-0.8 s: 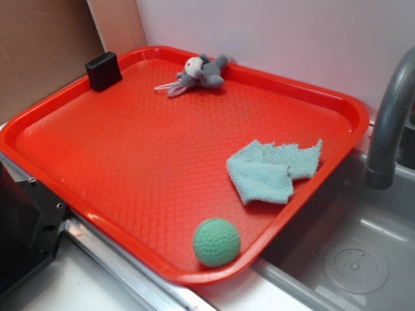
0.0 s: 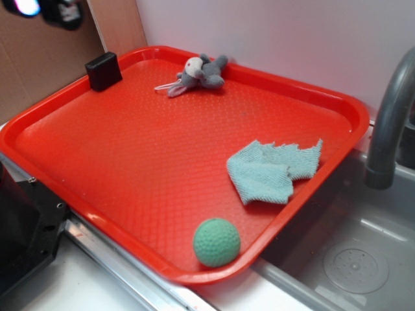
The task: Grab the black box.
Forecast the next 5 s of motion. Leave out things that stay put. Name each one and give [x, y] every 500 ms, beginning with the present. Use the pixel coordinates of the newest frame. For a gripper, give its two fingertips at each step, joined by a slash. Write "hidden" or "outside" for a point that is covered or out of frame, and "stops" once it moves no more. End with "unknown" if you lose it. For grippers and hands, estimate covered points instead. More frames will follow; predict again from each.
robot's right gripper: [39, 17]/[74, 25] [86, 44]/[119, 48] [107, 40]/[138, 47] [99, 34]/[130, 42] [81, 31]/[112, 41] [72, 37]/[105, 47] [85, 44]/[117, 52] [93, 47]/[124, 56] [93, 47]/[124, 56] [94, 47]/[125, 56] [112, 66]/[141, 77]

